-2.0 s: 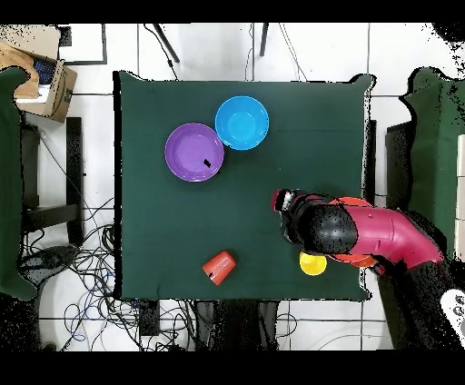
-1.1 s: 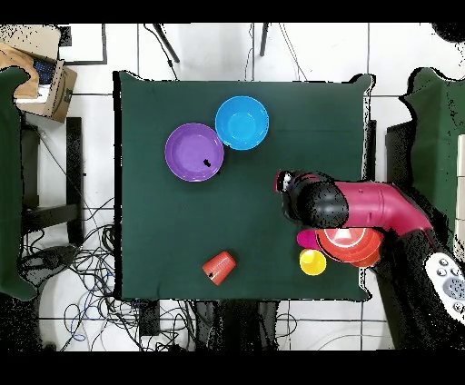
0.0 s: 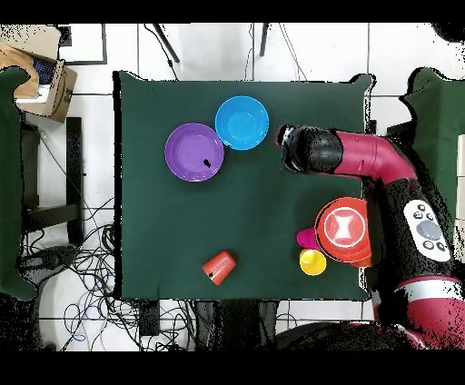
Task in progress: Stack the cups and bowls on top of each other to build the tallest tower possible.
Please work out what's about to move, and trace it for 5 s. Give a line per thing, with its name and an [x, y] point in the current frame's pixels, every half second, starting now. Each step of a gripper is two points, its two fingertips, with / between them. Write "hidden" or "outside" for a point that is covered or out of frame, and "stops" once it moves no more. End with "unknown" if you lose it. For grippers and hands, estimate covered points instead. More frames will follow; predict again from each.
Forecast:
gripper: [288, 132]/[302, 136] [276, 119]/[290, 124] [266, 109]/[280, 113] [266, 120]/[280, 124] [269, 126]/[282, 130] [271, 127]/[284, 131] [270, 125]/[283, 130] [269, 120]/[282, 125] [270, 112]/[283, 118] [269, 109]/[282, 115] [267, 107]/[280, 112]

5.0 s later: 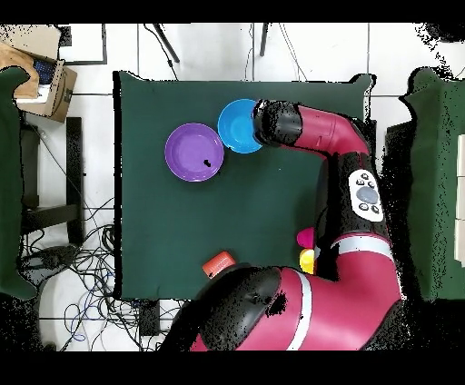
gripper: [267, 107]/[280, 113] [260, 104]/[273, 110] [250, 105]/[263, 111] [248, 114]/[260, 119] [245, 119]/[258, 122] [250, 120]/[263, 123] [259, 113]/[272, 116] [270, 105]/[284, 110] [274, 112]/[288, 117] [278, 116]/[292, 121] [277, 116]/[291, 120]

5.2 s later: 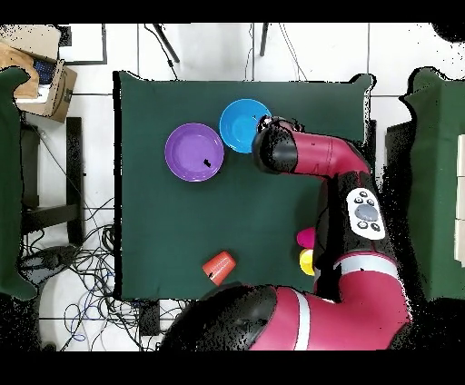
blue bowl: [246, 126] [246, 126] [246, 126] [247, 124] [247, 118] [249, 115] [255, 124] [259, 127] [252, 162] [249, 207] [259, 226]
gripper: [275, 117]/[289, 121] [271, 121]/[284, 125] [265, 124]/[279, 127] [259, 128]/[271, 131] [265, 122]/[267, 122] [268, 121]/[268, 121] [280, 127]/[280, 127] [285, 133]/[285, 133] [280, 168]/[280, 168] [279, 203]/[279, 203] [287, 224]/[287, 224]

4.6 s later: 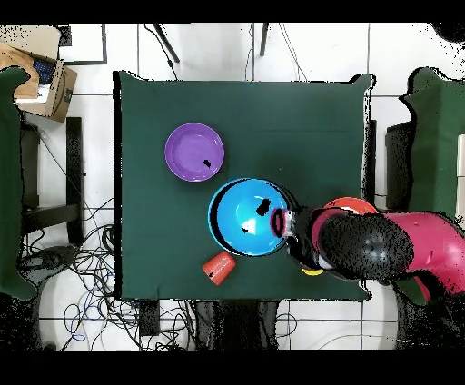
blue bowl: [248, 216] [262, 229] [277, 239] [301, 243] [319, 242] [331, 240] [340, 232] stops
gripper: [279, 206]/[279, 206] [287, 224]/[287, 224] [301, 229]/[301, 229] [322, 230]/[322, 230] [340, 228]/[340, 228] [353, 225]/[353, 225] [363, 218]/[363, 218] [365, 216]/[365, 216] [364, 216]/[364, 216] [359, 218]/[372, 212] [361, 216]/[373, 210]

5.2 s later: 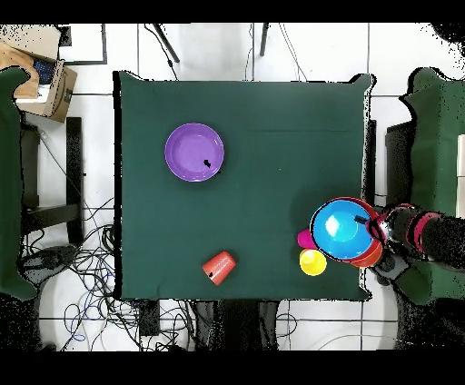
gripper: [361, 216]/[373, 209] [362, 216]/[375, 209] [347, 206]/[361, 197] [315, 192]/[328, 183] [286, 169]/[300, 162] [261, 147]/[276, 143] [246, 128]/[262, 126] [243, 113]/[259, 111] [240, 106]/[255, 105] [220, 101]/[235, 101] [206, 101]/[222, 102]

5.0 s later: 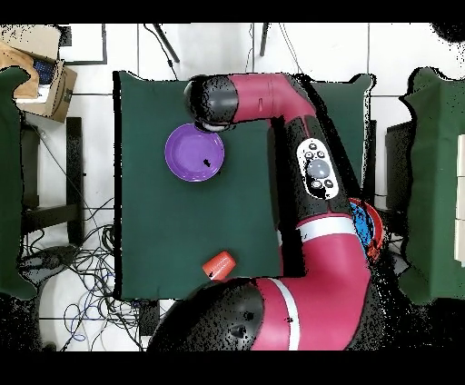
gripper: [207, 102]/[222, 103] [214, 116]/[228, 117] [217, 129]/[231, 130] [219, 131]/[232, 132] [219, 131]/[233, 132] [218, 131]/[231, 132] [216, 130]/[229, 131] [214, 130]/[228, 132] [213, 134]/[226, 135] [208, 142]/[221, 143] [207, 139]/[212, 139]

